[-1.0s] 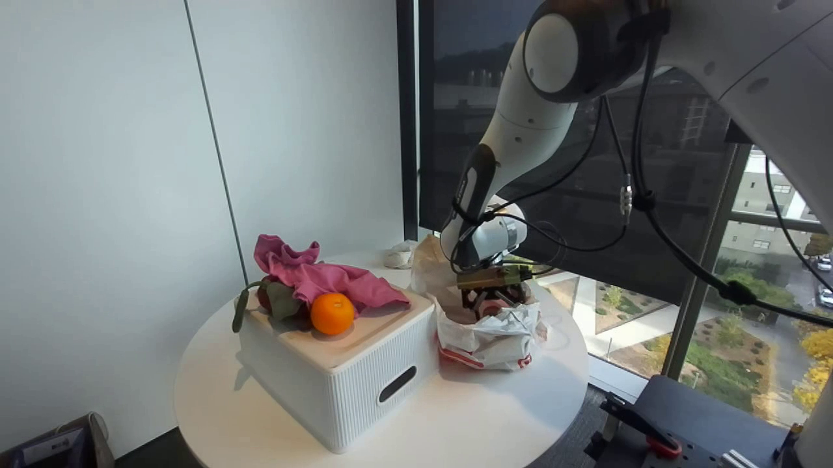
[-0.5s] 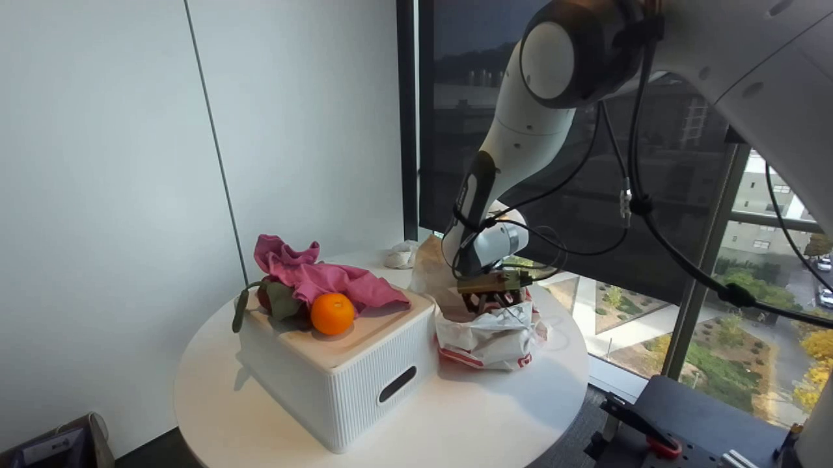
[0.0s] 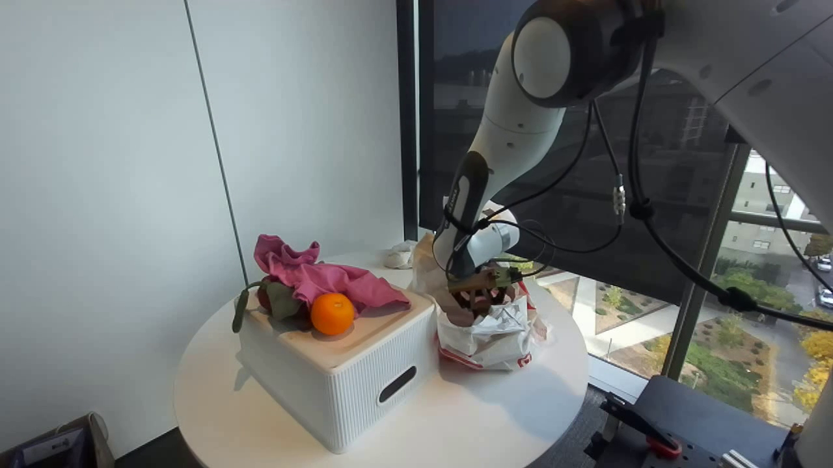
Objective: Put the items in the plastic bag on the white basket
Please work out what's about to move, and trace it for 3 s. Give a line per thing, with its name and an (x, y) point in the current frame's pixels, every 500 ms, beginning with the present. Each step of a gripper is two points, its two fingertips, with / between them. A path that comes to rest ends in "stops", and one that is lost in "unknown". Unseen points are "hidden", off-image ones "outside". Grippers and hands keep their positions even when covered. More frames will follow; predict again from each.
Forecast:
small bottle with yellow-green cap: (479, 316) (469, 303) (451, 275) (406, 295) (372, 313) (368, 318) (368, 321)
gripper: (492, 315)/(477, 317) (479, 303)/(463, 306) (463, 267)/(445, 273) (401, 270)/(381, 275) (381, 316)/(362, 321) (384, 310)/(357, 320) (408, 276)/(368, 287)

